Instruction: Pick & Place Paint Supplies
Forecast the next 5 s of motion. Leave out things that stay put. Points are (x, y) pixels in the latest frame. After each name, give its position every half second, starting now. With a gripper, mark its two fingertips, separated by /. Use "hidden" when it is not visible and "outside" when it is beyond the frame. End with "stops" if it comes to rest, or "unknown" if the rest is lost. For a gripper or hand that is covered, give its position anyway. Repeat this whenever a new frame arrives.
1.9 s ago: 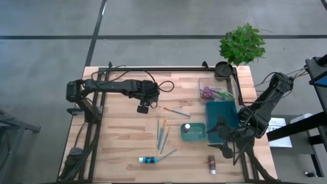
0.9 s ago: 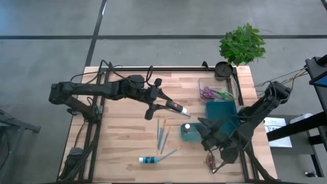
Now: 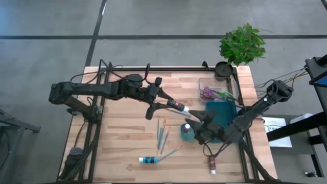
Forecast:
black paint bottle with white cap: (178, 106) (178, 106) (178, 107) (178, 107) (178, 107) (178, 107) (178, 107) (178, 107) (177, 108) (180, 109) (185, 111)
robot's left gripper: (173, 100)/(172, 107) (174, 100)/(172, 107) (174, 101)/(172, 108) (174, 102)/(172, 108) (174, 101)/(172, 108) (174, 101)/(172, 108) (173, 102)/(172, 108) (173, 102)/(172, 109) (172, 103)/(171, 110) (168, 97)/(165, 108) (152, 79)/(154, 92)
robot's right gripper: (185, 119)/(188, 111) (183, 114)/(186, 106) (183, 111)/(185, 107) (184, 114)/(185, 111) (183, 115)/(185, 112) (183, 115)/(186, 111) (184, 114)/(186, 110) (184, 112)/(186, 110) (184, 114)/(186, 112) (186, 113)/(187, 111) (192, 117)/(193, 114)

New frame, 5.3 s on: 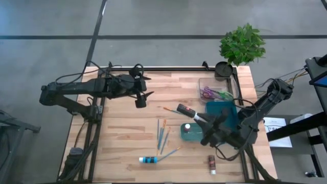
black paint bottle with white cap: (189, 112) (198, 122) (203, 138) (204, 129) (198, 133) hidden hidden hidden hidden hidden hidden
robot's left gripper: (151, 79)/(154, 91) (151, 79)/(154, 91) (152, 78)/(154, 91) (145, 75)/(148, 87) (142, 73)/(145, 85) (141, 74)/(145, 85) stops
robot's right gripper: (194, 118)/(197, 114) (205, 131)/(207, 126) (214, 144)/(214, 139) (210, 133)/(210, 128) (204, 135)/(203, 130) (207, 135)/(206, 131) (206, 133)/(205, 129) (203, 132)/(202, 129) (200, 130)/(199, 126) stops

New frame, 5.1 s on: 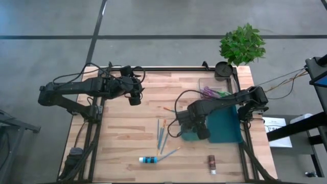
robot's right gripper: (198, 128)/(197, 125) (198, 128)/(197, 125) (197, 128)/(196, 125) (198, 129)/(195, 122) (198, 126)/(196, 118) (201, 139)/(200, 130) (210, 158)/(208, 148) (217, 165)/(212, 157) (218, 164)/(211, 158) (212, 166)/(206, 159) (208, 165)/(202, 157)

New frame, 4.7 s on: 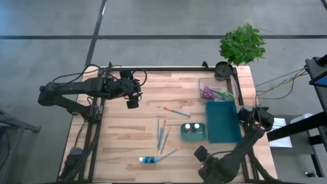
brown paint bottle with white cap: hidden hidden hidden hidden hidden (196, 158) (185, 156) (180, 175) (175, 175) (170, 167) (172, 166)
robot's left gripper: (140, 80)/(142, 92) (140, 81)/(142, 93) (140, 82)/(142, 94) (141, 84)/(143, 96) (142, 87)/(143, 99) (150, 120)/(144, 132) (149, 130)/(149, 142) (145, 145)/(139, 159) (148, 149)/(142, 163) (149, 147)/(141, 161) (146, 154)/(136, 167)
robot's right gripper: (205, 164)/(200, 157) (210, 165)/(204, 158) (209, 164)/(203, 158) (207, 166)/(201, 160) (206, 167)/(203, 164) (194, 162)/(192, 158) (180, 160)/(179, 155) (179, 183)/(177, 179) (175, 182)/(173, 179) (172, 174)/(170, 171) (173, 170)/(171, 168)

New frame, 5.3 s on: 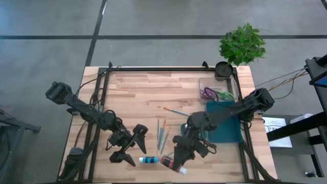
brown paint bottle with white cap: (174, 165) (170, 159) (166, 153) (163, 147) (160, 142) (159, 140) (159, 140) (159, 140) (159, 129) (159, 126) (160, 126)
robot's left gripper: (145, 155)/(135, 167) (155, 132)/(151, 146) (156, 117)/(158, 127) (156, 129)/(158, 140) (156, 128)/(158, 139) (157, 131)/(158, 138) (157, 132)/(158, 138) (157, 131)/(157, 136) (153, 120)/(155, 124) stops
robot's right gripper: (176, 170)/(175, 168) (182, 168)/(180, 166) (170, 162)/(168, 159) (166, 155)/(163, 152) (160, 147)/(158, 144) (159, 144)/(157, 141) (159, 142)/(156, 139) (157, 144)/(154, 139) (160, 144)/(155, 133) (164, 133)/(161, 124) (165, 133)/(162, 124)

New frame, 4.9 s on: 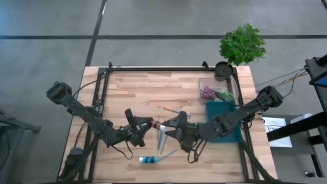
brown paint bottle with white cap: (160, 126) (160, 126) (160, 126) (160, 127) (160, 127) (160, 127) (160, 127) (160, 128) (164, 127) (168, 127) (171, 127)
robot's left gripper: (153, 119)/(154, 123) (154, 119)/(155, 124) (154, 119)/(155, 124) (154, 120)/(155, 125) (154, 120)/(156, 125) (154, 120)/(156, 125) (155, 121)/(156, 126) (155, 121)/(156, 126) (154, 117)/(156, 123) (146, 107)/(152, 117) (138, 99)/(146, 110)
robot's right gripper: (165, 133)/(162, 124) (164, 133)/(161, 126) (164, 131)/(162, 127) (163, 131)/(162, 127) (164, 132)/(162, 129) (164, 133)/(162, 130) (163, 131)/(161, 128) (163, 131)/(162, 129) (163, 133)/(162, 130) (166, 133)/(164, 131) (180, 131)/(180, 126)

